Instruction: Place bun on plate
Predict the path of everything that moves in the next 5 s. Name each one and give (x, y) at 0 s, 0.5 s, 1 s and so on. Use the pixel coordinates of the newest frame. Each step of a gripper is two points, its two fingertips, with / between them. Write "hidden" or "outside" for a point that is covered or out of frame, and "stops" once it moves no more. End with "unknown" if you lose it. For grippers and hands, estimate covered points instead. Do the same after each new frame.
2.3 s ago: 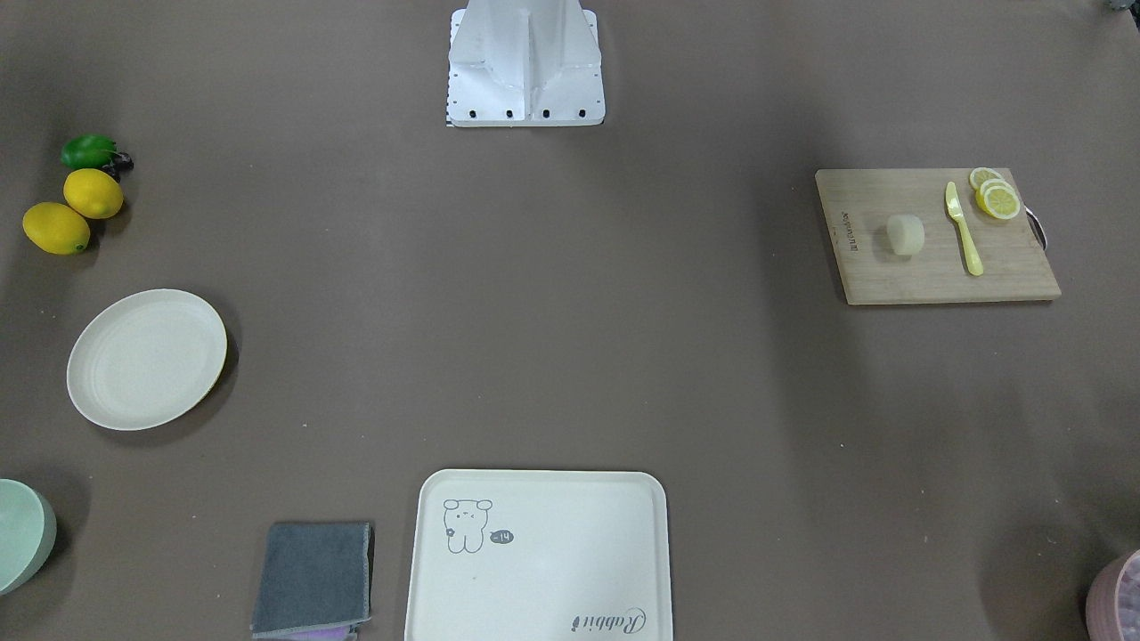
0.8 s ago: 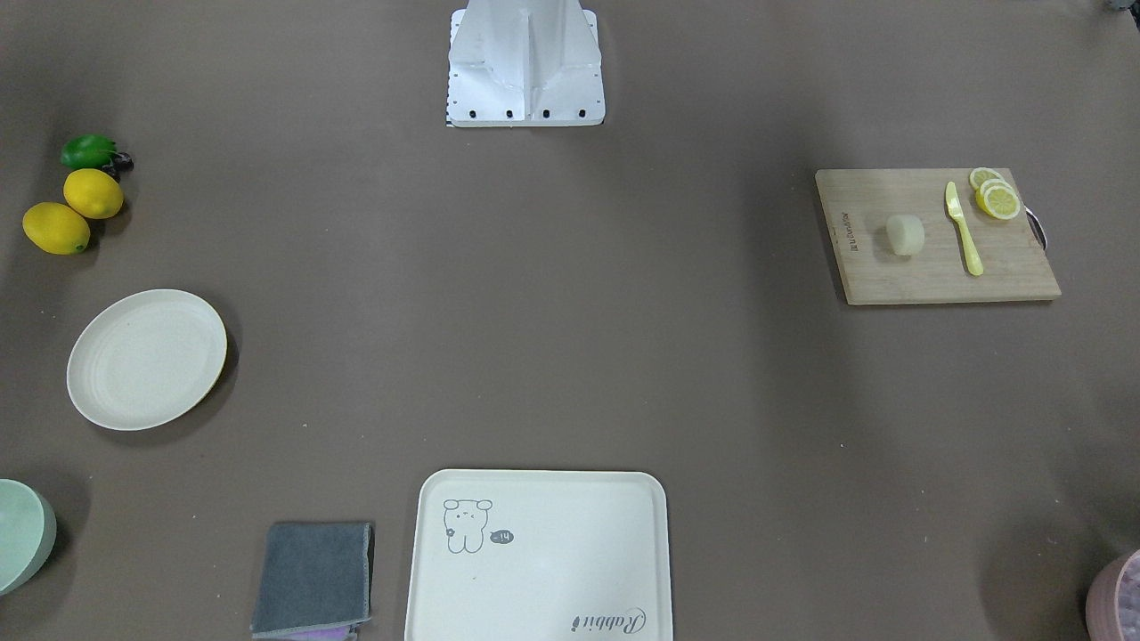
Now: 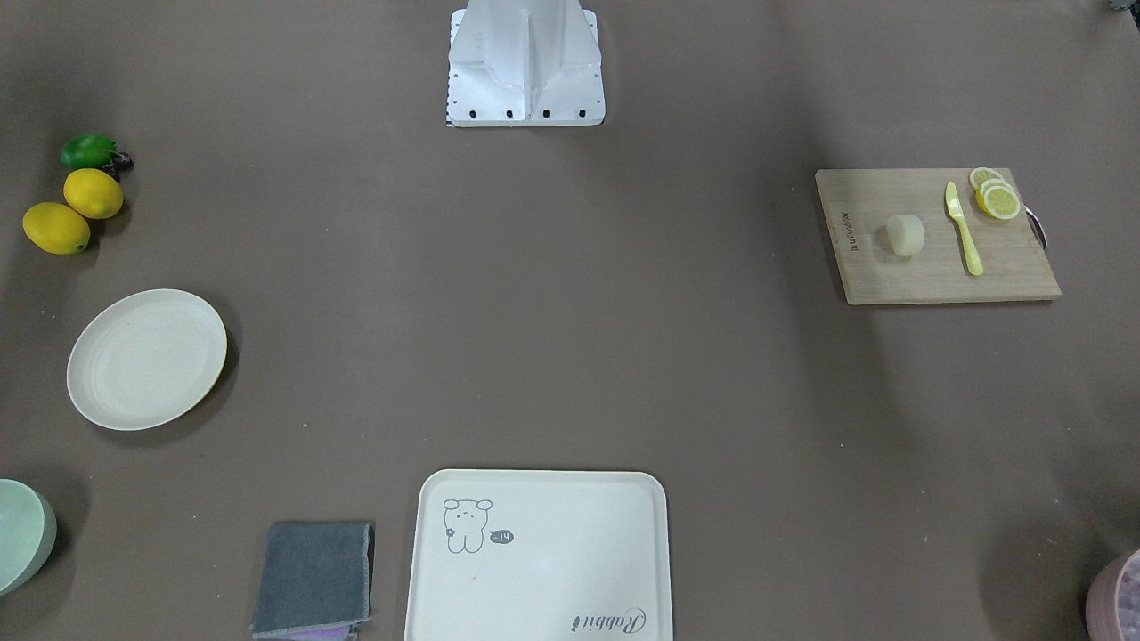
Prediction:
round cream plate: (146, 360) (146, 360) (146, 360) (146, 360) (146, 360) (236, 346) (335, 331) (430, 312) (515, 281) (575, 258) (575, 258)
robot's left gripper: outside outside/(1115, 205) outside/(1115, 209) outside/(1117, 210) outside/(1117, 210) outside/(1117, 210) outside/(1118, 210) outside/(1118, 211) outside/(1117, 211) outside/(1117, 211) (1128, 242)/(1070, 225)
robot's right gripper: outside outside (1, 287)/outside (91, 342)/(30, 344) (97, 345)/(51, 345) (103, 347)/(98, 347) (197, 335)/(195, 335) (386, 295)/(384, 294) (511, 236)/(507, 236) (524, 247)/(489, 245) (431, 288)/(370, 285)

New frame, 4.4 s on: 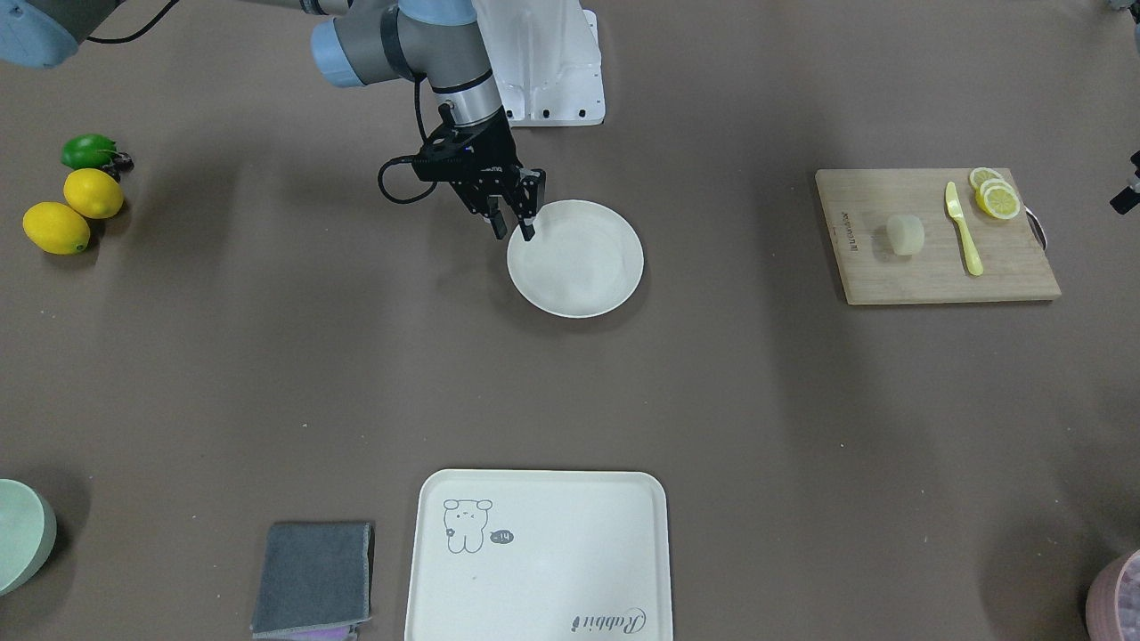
pale steamed bun: (905, 235) (905, 235) (905, 235) (905, 235) (904, 235) (903, 232) (870, 236) (761, 258) (666, 254) (572, 247) (547, 259)
robot's left gripper: outside/(1117, 211) outside/(1095, 218) (1060, 246)/(1001, 235) (956, 253)/(901, 248) (937, 247)/(885, 244) (919, 244)/(890, 241) (884, 239)/(879, 238) (769, 267)/(764, 266) (626, 268)/(621, 267) (573, 257)/(544, 249) (586, 255)/(536, 240)
robot's right gripper: (526, 239)/(502, 237) (473, 279)/(415, 275) (296, 295)/(229, 295) (80, 275)/(3, 285) (20, 261)/outside (15, 261)/outside (15, 261)/outside outside outside outside outside

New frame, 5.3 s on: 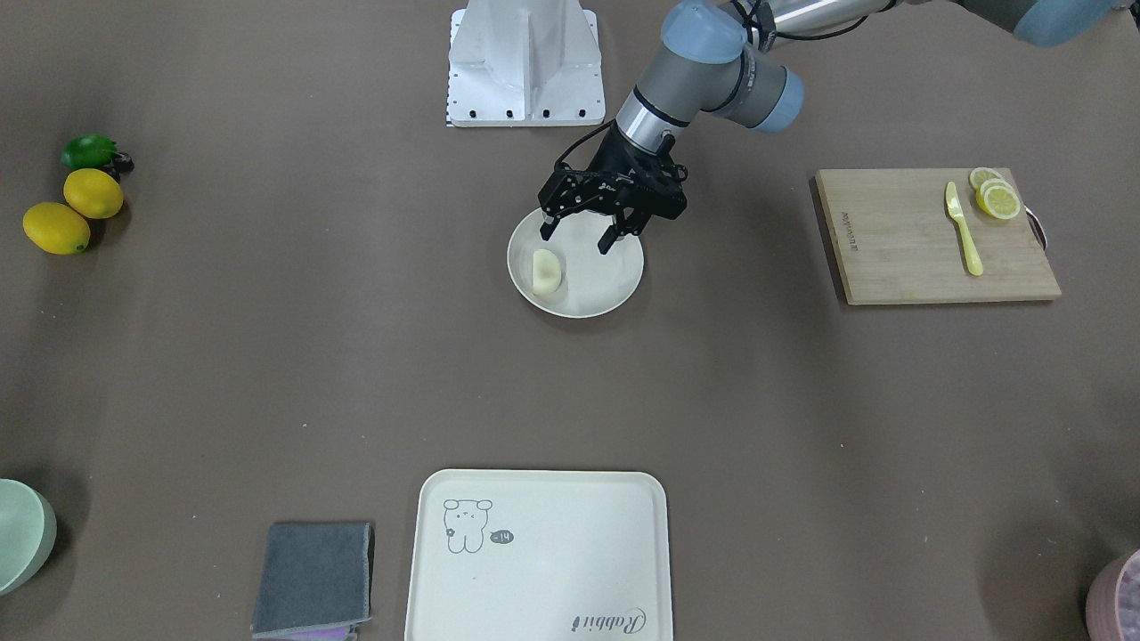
robot's left gripper: (598, 252)/(545, 238) (696, 249)/(632, 240) (937, 249)/(855, 237) outside/(1108, 216) outside outside outside outside outside stops

